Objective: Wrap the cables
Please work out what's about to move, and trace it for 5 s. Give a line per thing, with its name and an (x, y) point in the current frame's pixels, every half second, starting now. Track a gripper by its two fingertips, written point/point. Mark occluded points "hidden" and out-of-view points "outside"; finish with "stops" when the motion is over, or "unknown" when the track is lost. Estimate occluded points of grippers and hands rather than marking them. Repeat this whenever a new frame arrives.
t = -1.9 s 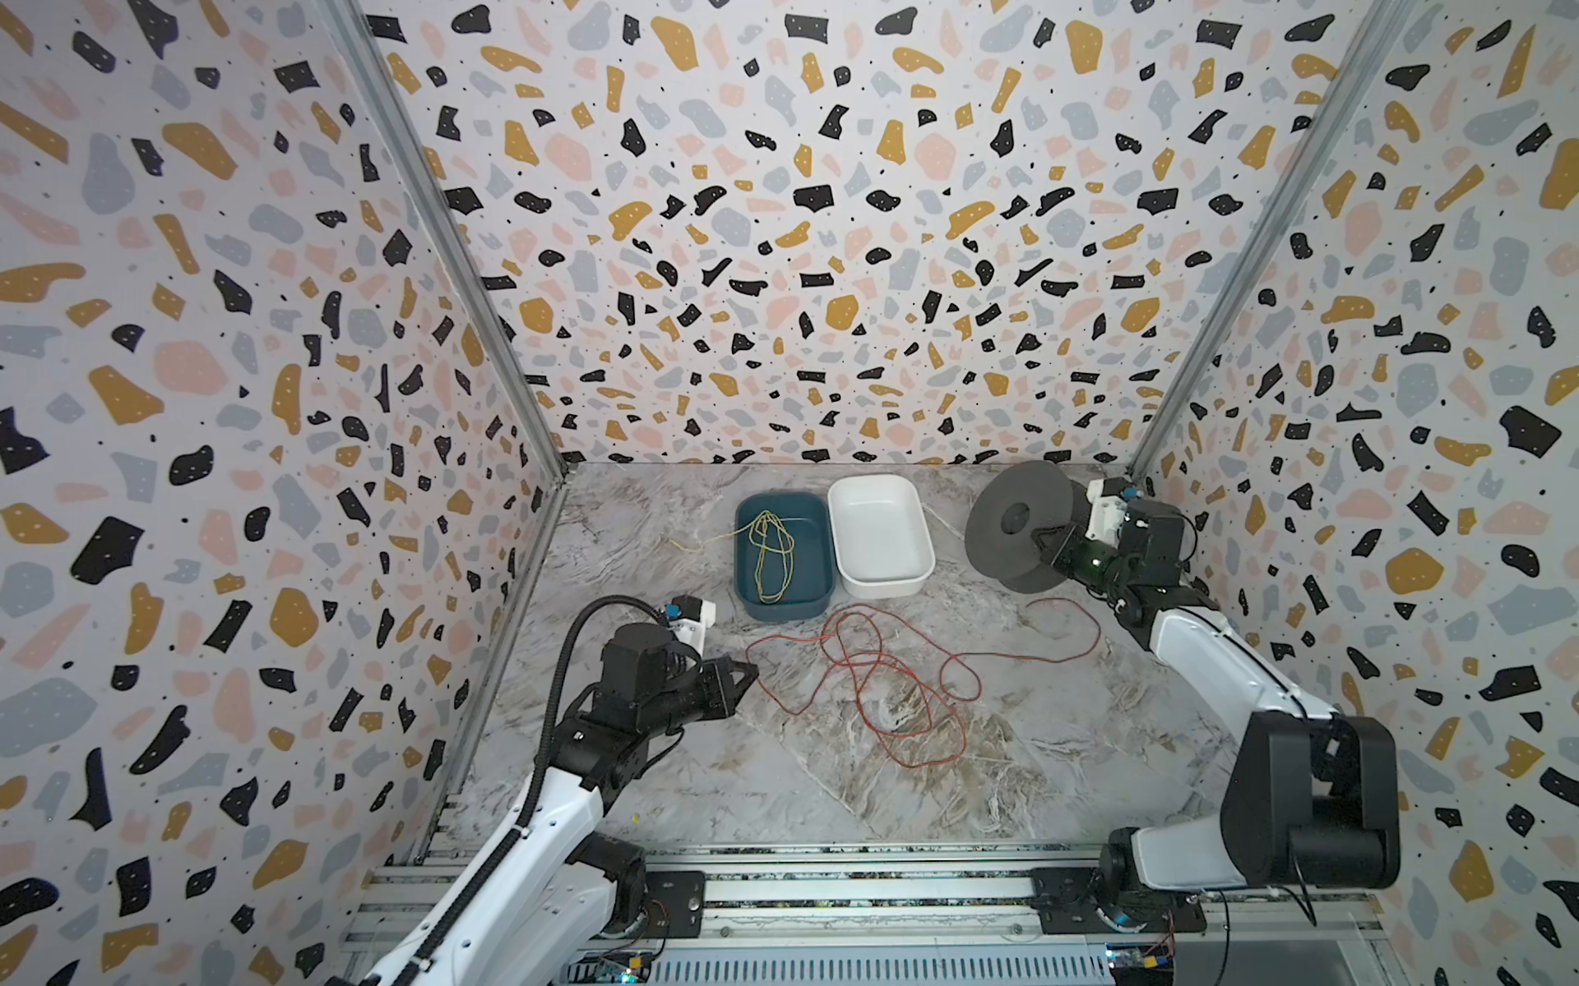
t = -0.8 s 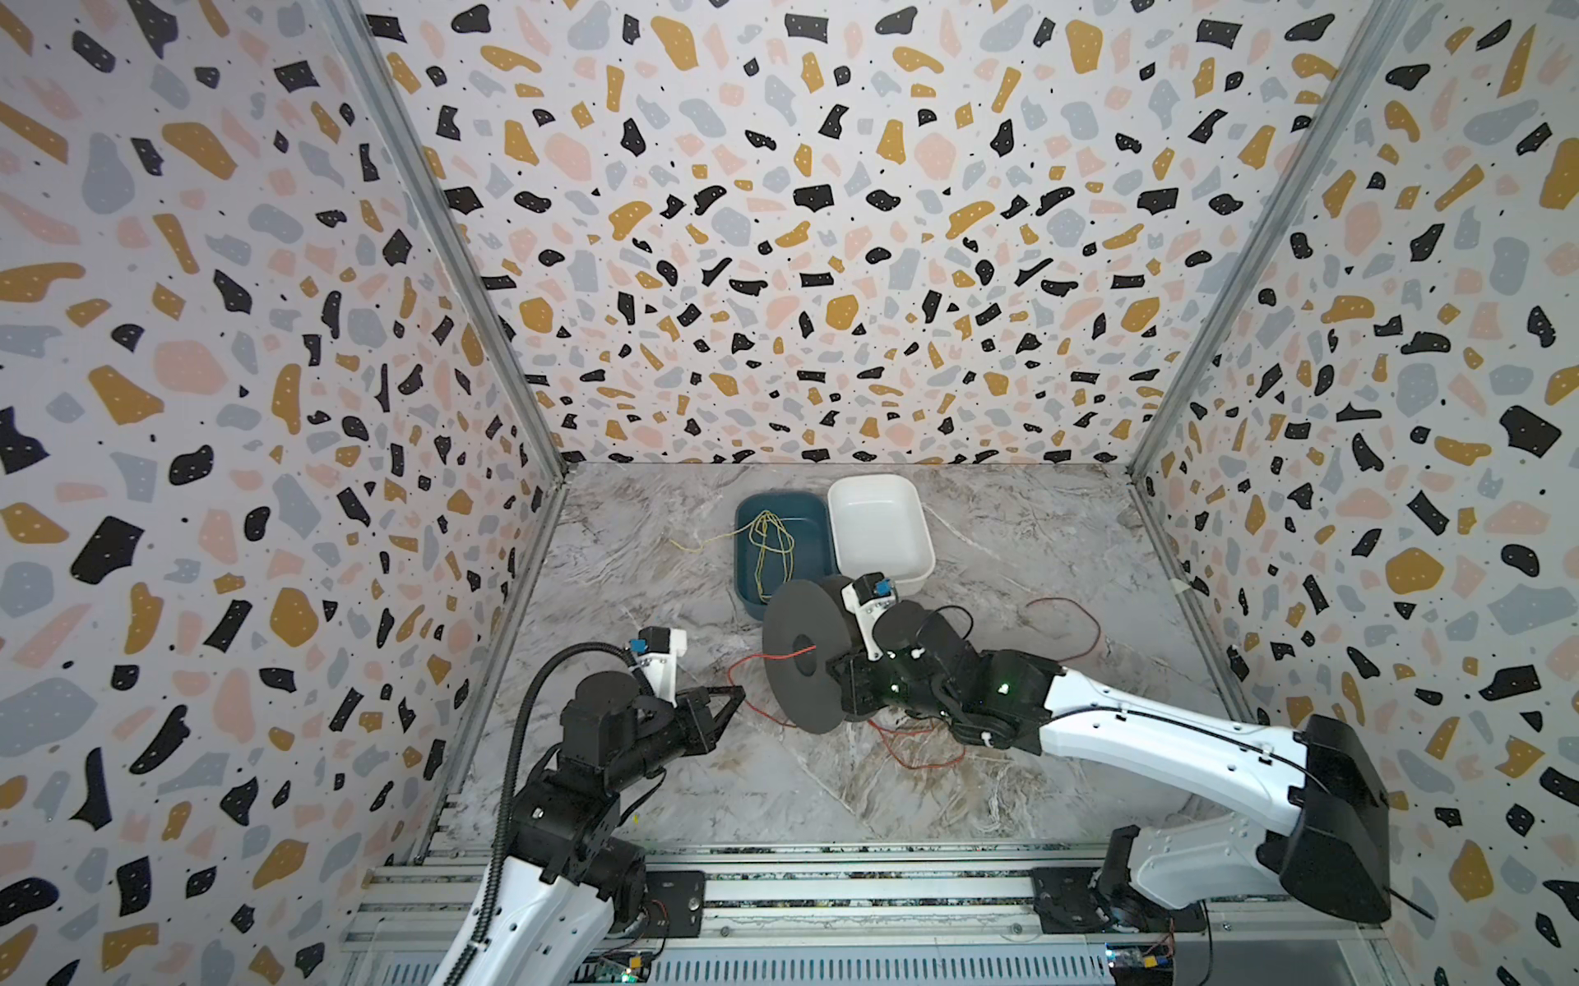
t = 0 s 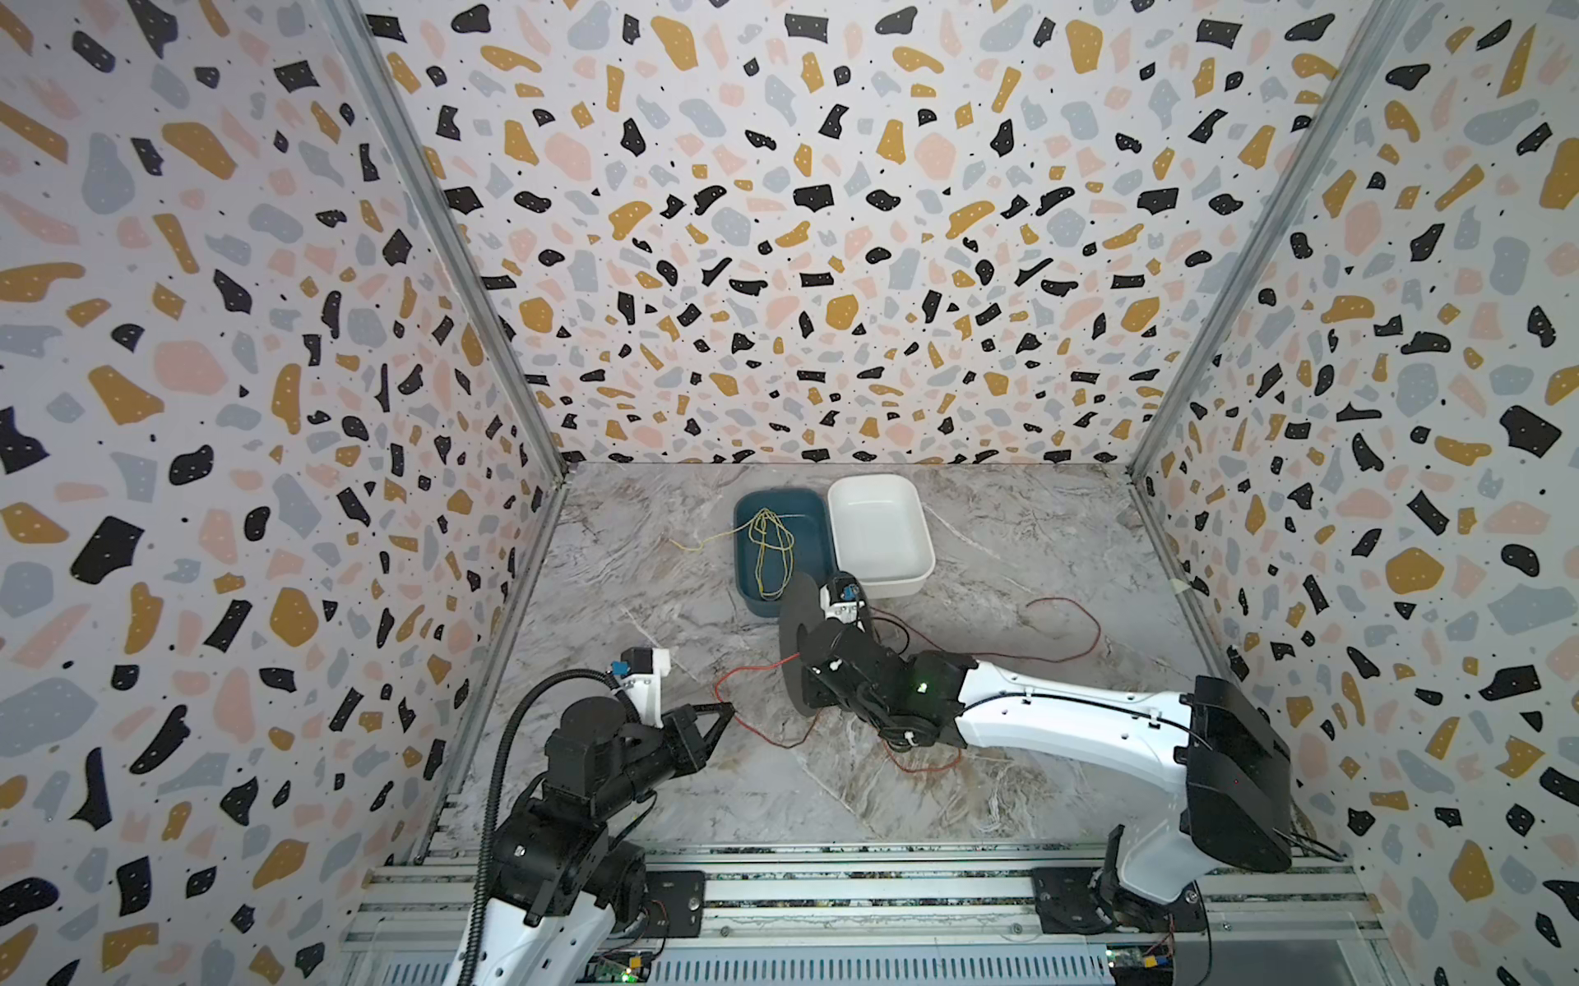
red cable: (901, 678) (901, 680) (901, 680) (901, 678) (904, 672) (907, 667) (908, 666) (908, 666) (910, 662) (920, 658) (930, 660)
robot's left gripper: (732, 708)/(732, 708) (726, 691)/(726, 691) (726, 689)/(726, 689) (732, 683)/(732, 683) (742, 661)/(742, 661) (744, 631)/(744, 630) (743, 620)/(743, 620) (743, 620)/(743, 620) (735, 625)/(747, 614) (726, 610)/(754, 592) (759, 638)/(792, 622)
robot's right gripper: (812, 656)/(814, 656) (801, 642)/(804, 641) (776, 644)/(801, 642) (756, 653)/(806, 641) (767, 682)/(808, 650) (783, 699)/(812, 664) (782, 672)/(806, 652) (777, 661)/(787, 653) (781, 652)/(782, 651) (844, 594)/(845, 593) (910, 601)/(911, 600)

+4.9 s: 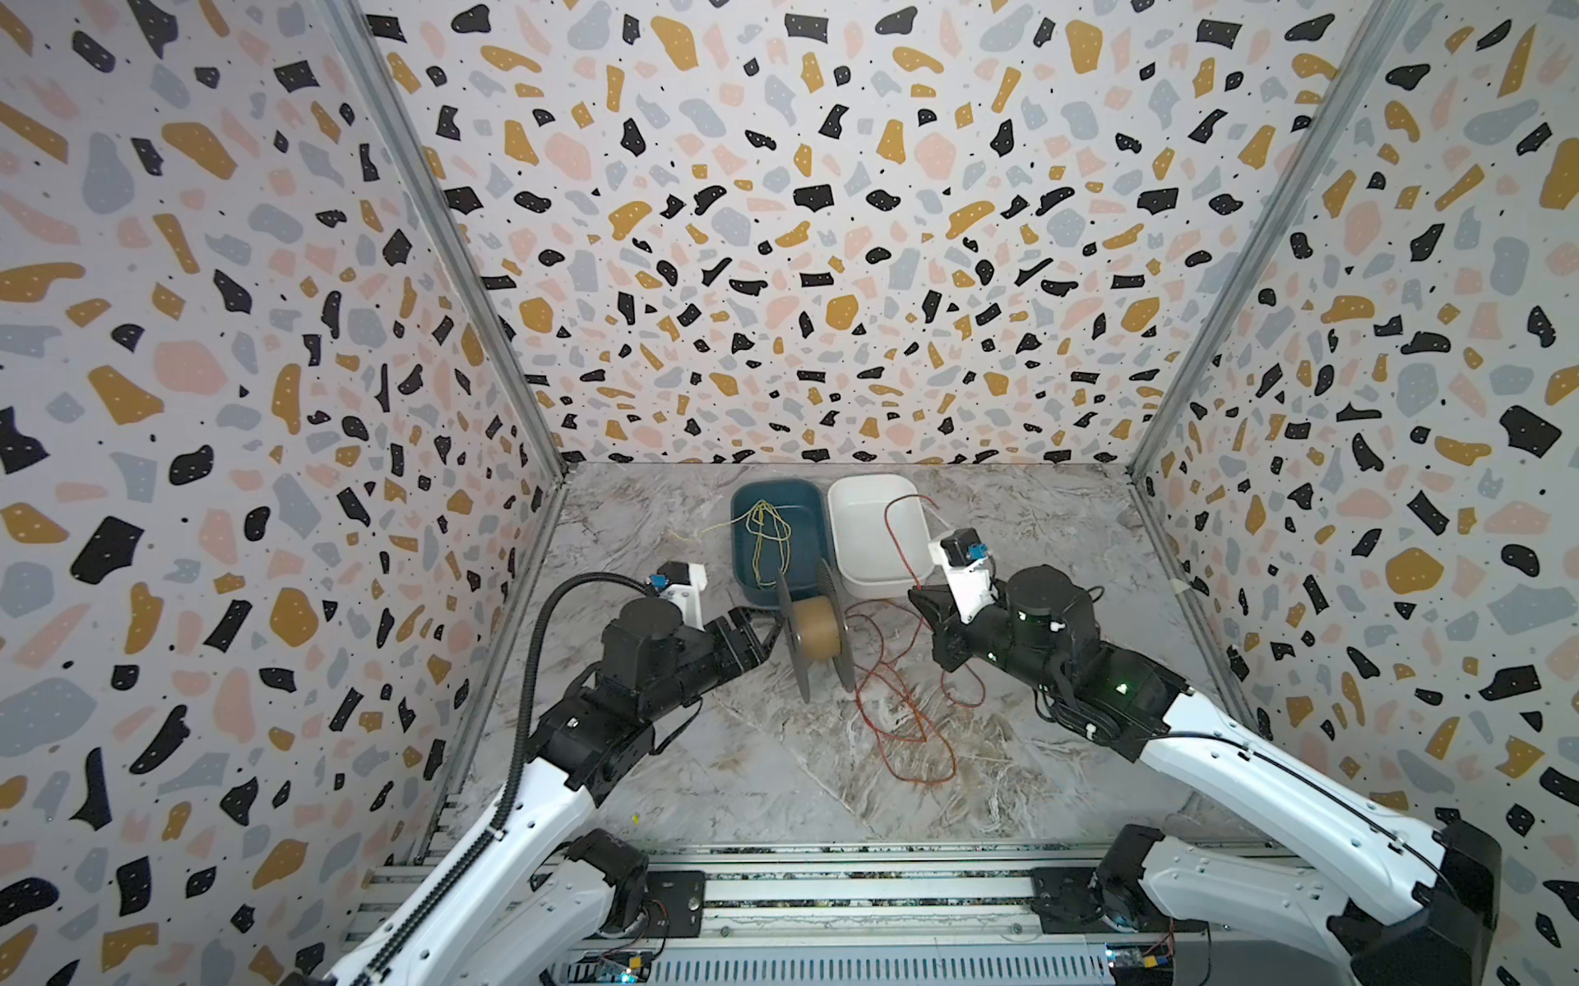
robot's left gripper: (749, 634)/(781, 617) (786, 625)/(820, 617) (779, 618)/(801, 615) (783, 611)/(795, 611) (774, 606)/(789, 609) (779, 611)/(789, 616) (772, 602)/(781, 606) (765, 594)/(794, 607) (736, 559)/(797, 588) (754, 545)/(807, 585) (789, 532)/(829, 570)
robot's right gripper: (905, 598)/(906, 597) (918, 618)/(918, 617) (912, 643)/(913, 642) (914, 643)/(915, 642) (913, 647)/(914, 646) (908, 653)/(909, 653) (903, 655)/(904, 655) (899, 656)/(900, 655) (878, 647)/(878, 646) (877, 631)/(878, 630) (866, 631)/(866, 630)

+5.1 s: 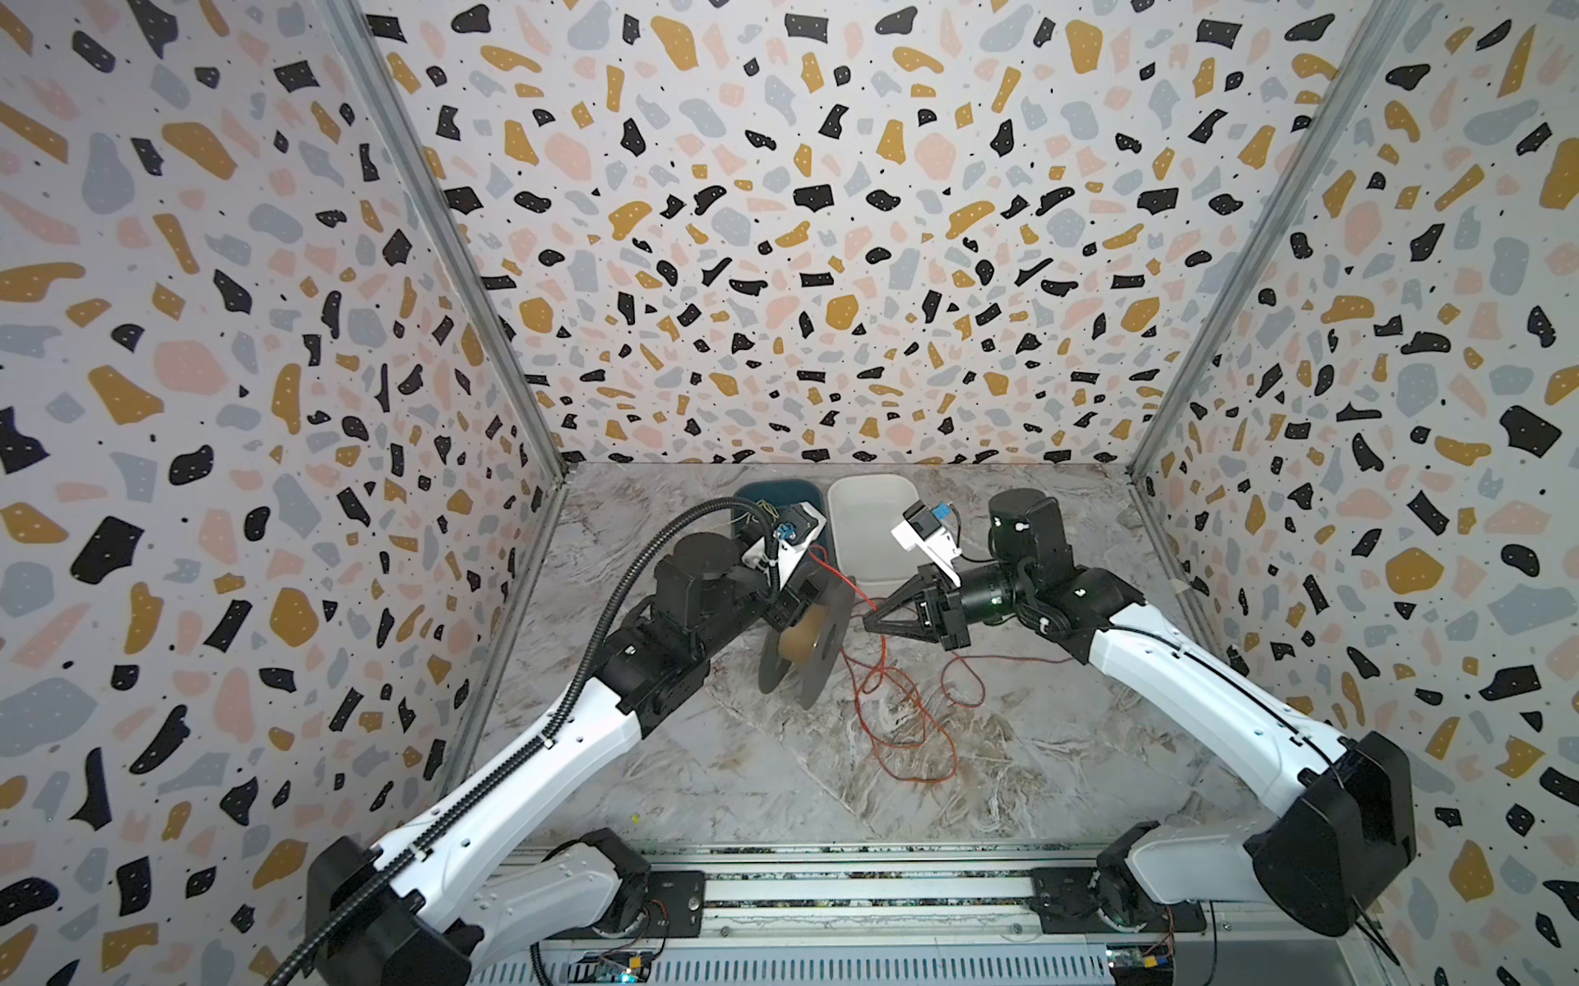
robot's left gripper: (794, 529)/(831, 564) (813, 536)/(829, 552) (811, 538)/(811, 538) (798, 529)/(798, 529) (788, 540)/(788, 540) (785, 544)/(786, 544) (769, 581)/(778, 583) (758, 604)/(789, 612) (738, 584)/(791, 604) (722, 601)/(781, 625) (734, 618)/(789, 639)
robot's right gripper: (864, 631)/(864, 631) (857, 626)/(857, 625) (866, 604)/(866, 594) (857, 622)/(880, 587) (844, 617)/(872, 596) (848, 590)/(849, 589) (879, 565)/(879, 564) (882, 596)/(883, 595) (866, 595)/(866, 595) (842, 655)/(842, 655) (858, 661)/(858, 660)

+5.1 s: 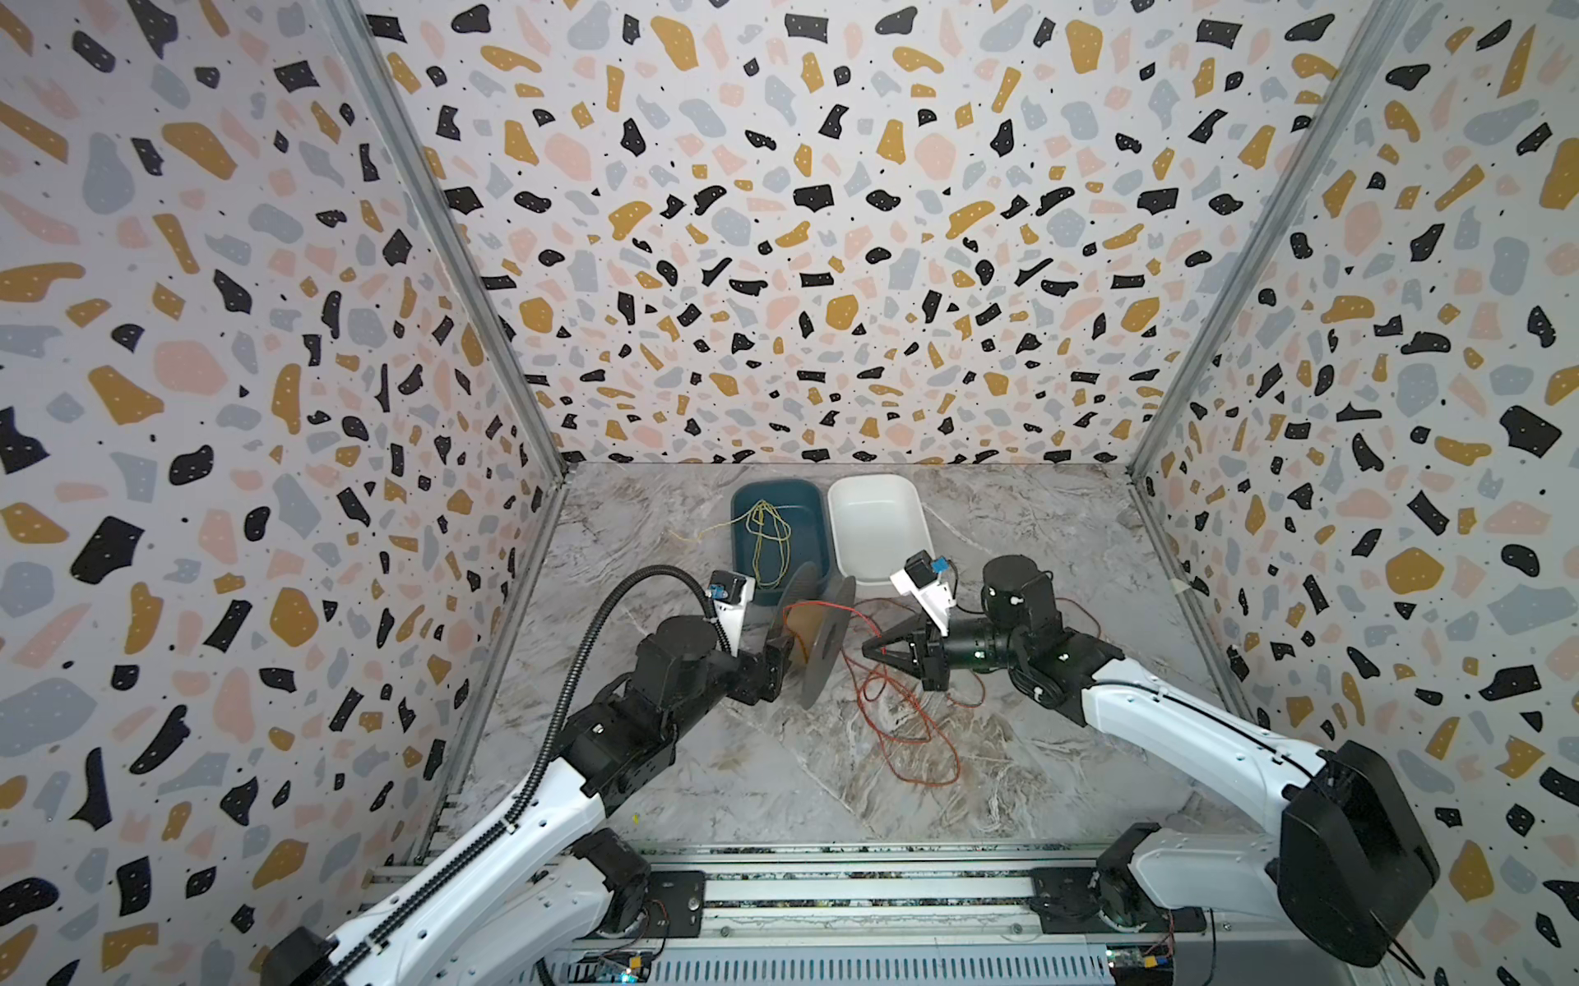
gray spool with brown core: (804, 634) (804, 634) (804, 634) (804, 634) (803, 634) (801, 634) (796, 629) (787, 616) (779, 604) stops
robot's left gripper: (735, 619)/(790, 639) (745, 618)/(794, 630) (759, 612)/(797, 621) (768, 607)/(795, 613) (774, 608)/(790, 613) (782, 607)/(783, 607) (776, 609)/(777, 609) (770, 574)/(771, 574) (759, 559)/(760, 559) (750, 560)/(751, 560) (745, 562)/(746, 562)
robot's right gripper: (862, 655)/(862, 654) (873, 636)/(873, 635) (873, 636)/(874, 636) (871, 637)/(871, 637) (872, 634)/(873, 634) (872, 636)/(873, 635) (868, 628)/(875, 616) (856, 654)/(874, 621) (873, 673)/(896, 641) (849, 672)/(867, 642) (839, 646)/(844, 637)

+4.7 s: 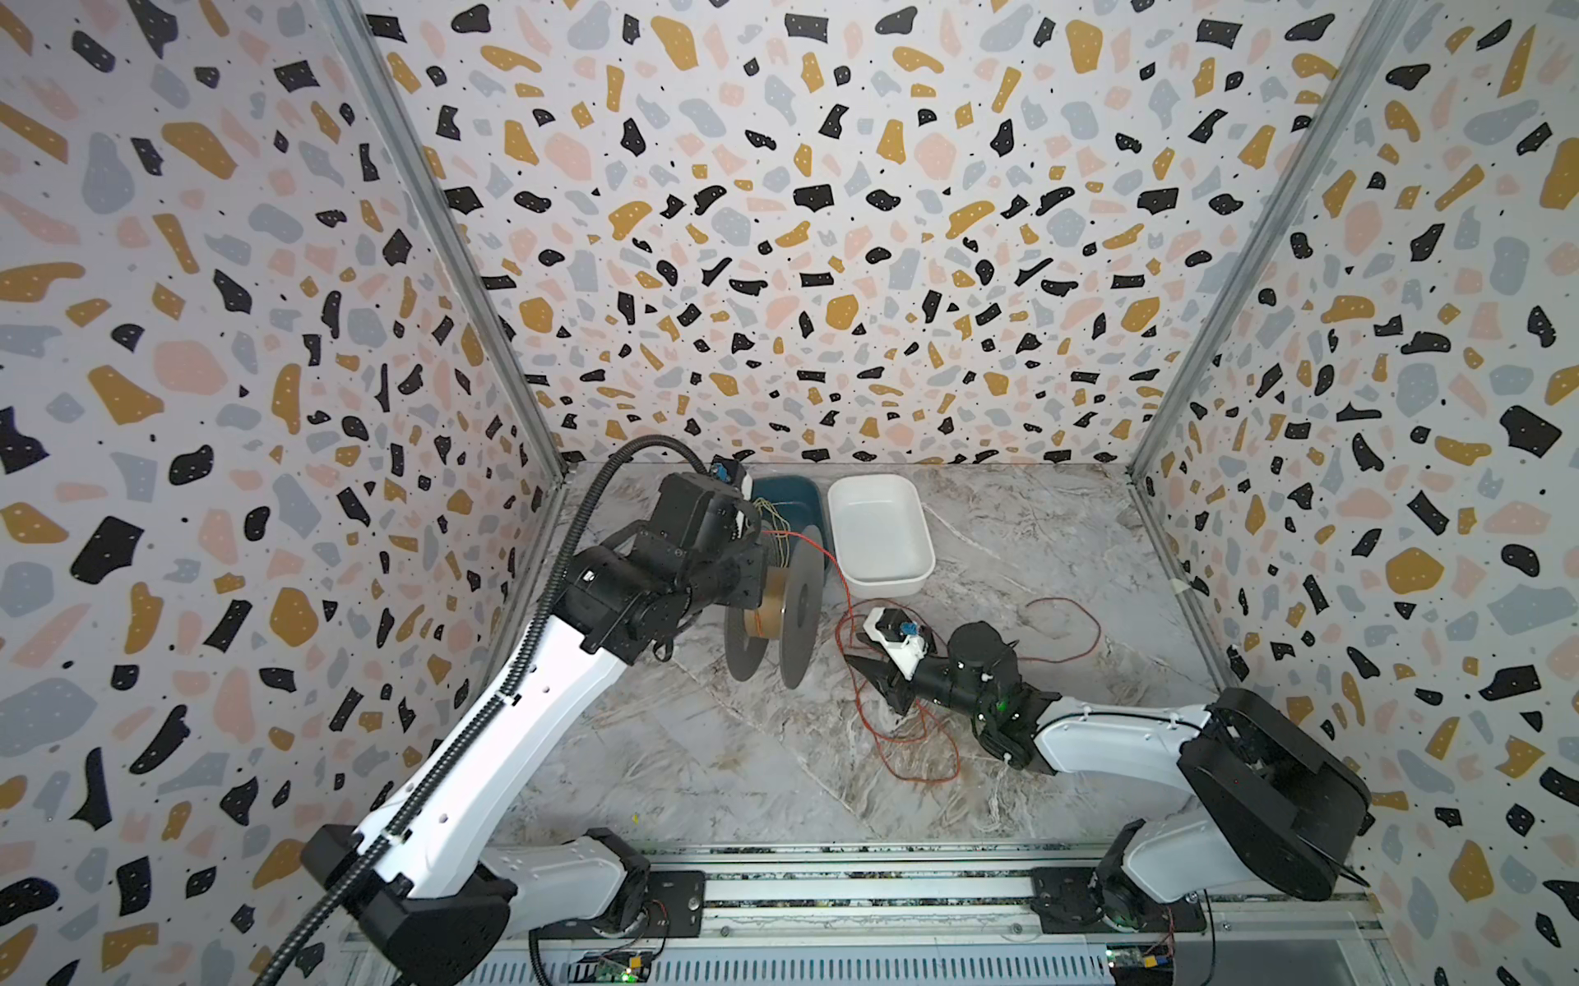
gray spool with brown core: (772, 601) (773, 604) (774, 606) (777, 591) (780, 564) (772, 551) (765, 537) (760, 532) (759, 530) (757, 523) (755, 517)
robot's left gripper: (749, 559)/(750, 559) (743, 567)/(743, 567) (747, 570)/(748, 571) (750, 538)/(751, 538) (747, 520)/(748, 520) (741, 510)/(742, 510) (726, 497)/(727, 497) (720, 493)/(720, 492) stops
robot's right gripper: (845, 658)/(855, 640) (841, 636)/(841, 636) (846, 592)/(846, 591) (843, 633)/(848, 625) (844, 653)/(854, 636) (852, 657)/(856, 652) (845, 656)/(846, 656) (834, 661)/(843, 648) (828, 660)/(837, 645) (822, 660)/(823, 659) (788, 673)/(789, 672)

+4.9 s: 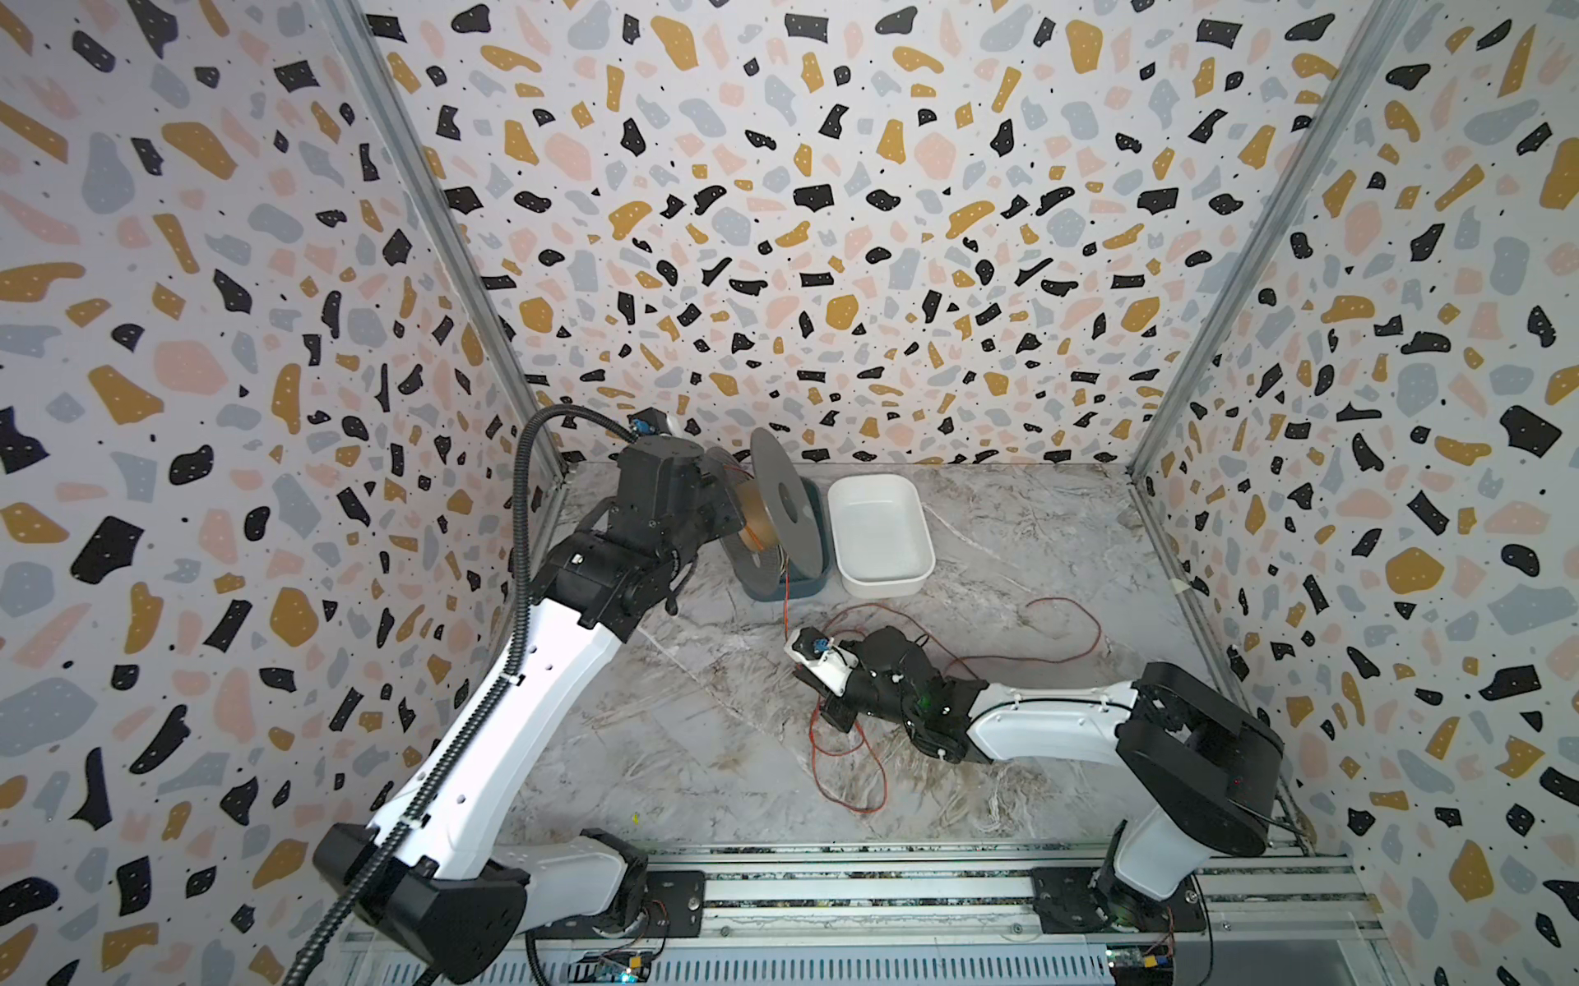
gray spool with brown core: (757, 513) (746, 532) (742, 553) (758, 577) (763, 586) (766, 580) (769, 559) (776, 546) (777, 545) (751, 528) (706, 501)
red cable: (891, 670) (889, 661) (889, 650) (897, 634) (912, 616) (917, 607) (915, 609) (917, 613) (918, 614) (937, 604) (969, 588)
robot's left gripper: (716, 487)/(717, 487) (697, 516)/(698, 515) (704, 528)/(704, 528) (725, 544)/(726, 544) (735, 557)/(735, 557) (740, 543)/(740, 543) (735, 516)/(736, 516) (744, 507)/(745, 507) (744, 503)/(745, 503) (735, 502)/(736, 502) (681, 470)/(682, 470)
robot's right gripper: (794, 674)/(794, 673) (776, 642)/(776, 641) (783, 591)/(783, 590) (792, 555)/(794, 553) (808, 522)/(813, 517) (832, 510)/(839, 504) (833, 561)/(839, 555) (847, 604)/(861, 585) (847, 596)/(866, 576) (862, 567)/(863, 566) (1009, 528)/(1010, 528)

